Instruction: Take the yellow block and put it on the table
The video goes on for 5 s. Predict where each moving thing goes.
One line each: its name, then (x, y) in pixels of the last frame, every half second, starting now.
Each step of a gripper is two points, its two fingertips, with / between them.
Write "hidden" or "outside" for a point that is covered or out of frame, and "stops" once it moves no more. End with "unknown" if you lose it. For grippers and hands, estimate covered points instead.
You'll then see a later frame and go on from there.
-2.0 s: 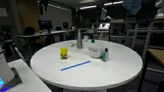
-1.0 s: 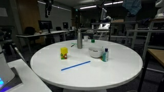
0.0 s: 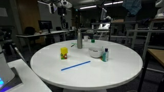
gripper: (65, 28)/(64, 29) (66, 33)/(64, 34) (67, 37)/(64, 37) (64, 41)/(61, 40) (63, 44)/(59, 42) (63, 46)/(58, 44) (65, 47)/(60, 45) (66, 48)/(61, 46) (67, 49)/(62, 47) (67, 50)/(62, 48) (66, 51)/(63, 50)

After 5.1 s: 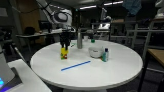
yellow block: (65, 51) (64, 49) (65, 45) (66, 42) (67, 42) (68, 44) (69, 44) (69, 43) (69, 45) (70, 47) (71, 49)
gripper: (66, 51)/(63, 50) (66, 50)/(62, 49) (67, 43)/(64, 43) (68, 41)/(64, 40) (69, 41)/(66, 41) (70, 44)/(67, 44) (71, 43)/(68, 43) (70, 43)/(68, 42) (70, 44)/(68, 44) (71, 47)/(69, 47) (72, 48)/(69, 48)

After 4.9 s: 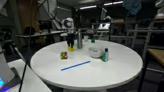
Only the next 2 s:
gripper: (72, 48)/(70, 48) (73, 46)/(69, 46) (71, 37)/(67, 38) (64, 33)/(61, 33) (59, 31)/(57, 31)

